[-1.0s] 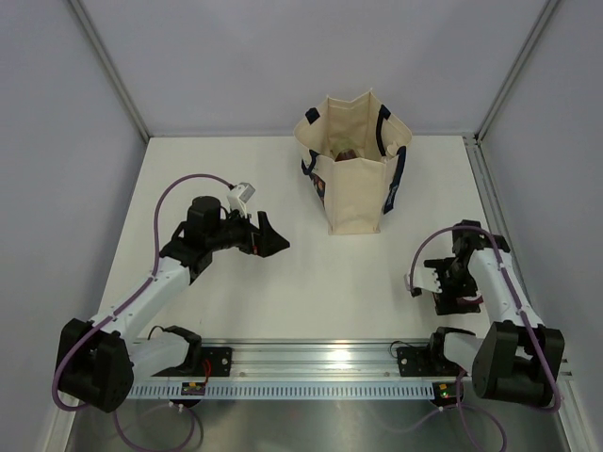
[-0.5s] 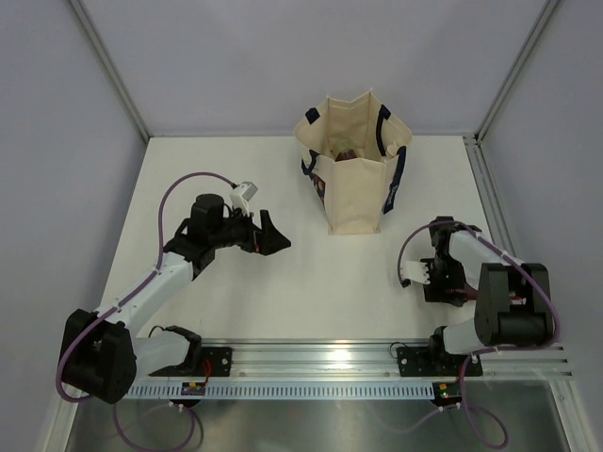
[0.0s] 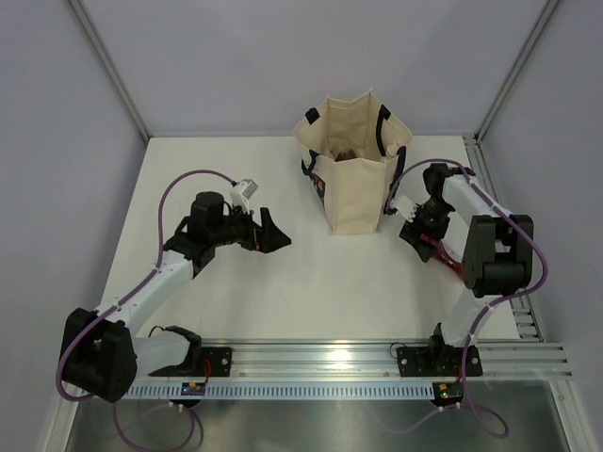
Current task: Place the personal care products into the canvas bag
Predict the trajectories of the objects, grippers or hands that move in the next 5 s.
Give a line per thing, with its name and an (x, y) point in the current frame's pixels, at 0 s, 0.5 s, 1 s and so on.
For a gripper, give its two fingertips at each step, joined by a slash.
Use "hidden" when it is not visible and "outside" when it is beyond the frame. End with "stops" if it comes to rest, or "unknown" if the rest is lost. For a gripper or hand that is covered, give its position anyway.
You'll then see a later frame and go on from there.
red soap bottle: (440, 251) (404, 255) (366, 256) (351, 288) (351, 288) (351, 293) (353, 293) (364, 284) (343, 245) (352, 161) (353, 135)
robot's left gripper: (271, 234)/(291, 240) (275, 232)/(294, 236) (319, 237)/(341, 246) (340, 258)/(363, 278) (297, 251)/(323, 269) (257, 248)/(287, 257) (246, 252)/(277, 259) (248, 251)/(279, 258) (252, 246)/(284, 254) (252, 244)/(283, 251) (250, 242)/(282, 249)
robot's right gripper: (425, 260)/(432, 241) (386, 236)/(396, 226) (369, 234)/(380, 236) (371, 244)/(371, 244) (370, 274)/(378, 251) (336, 305)/(345, 274) (343, 301)/(353, 275) (352, 289)/(356, 280) (330, 251)/(329, 242) (341, 119)/(349, 112) (341, 153)/(350, 149)

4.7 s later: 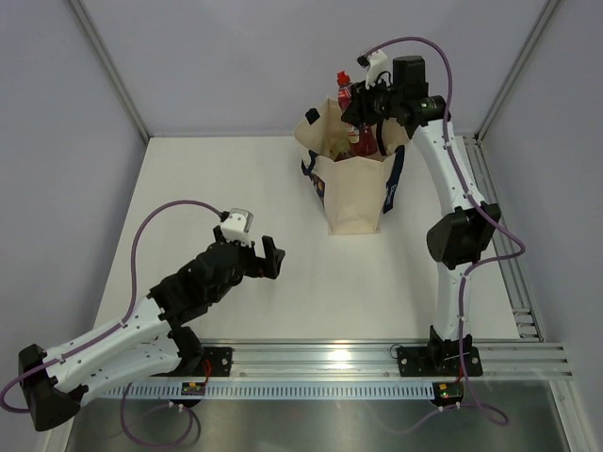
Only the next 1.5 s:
red soap bottle: (356, 121) (350, 149) (347, 166) (347, 166)
robot's left gripper: (251, 244)/(283, 251) (249, 238)/(281, 244) (250, 228)/(282, 234) (244, 221)/(277, 227)
robot's right gripper: (342, 118)/(352, 112) (346, 176)/(355, 172) (366, 127)/(391, 117) (413, 159)/(449, 153)

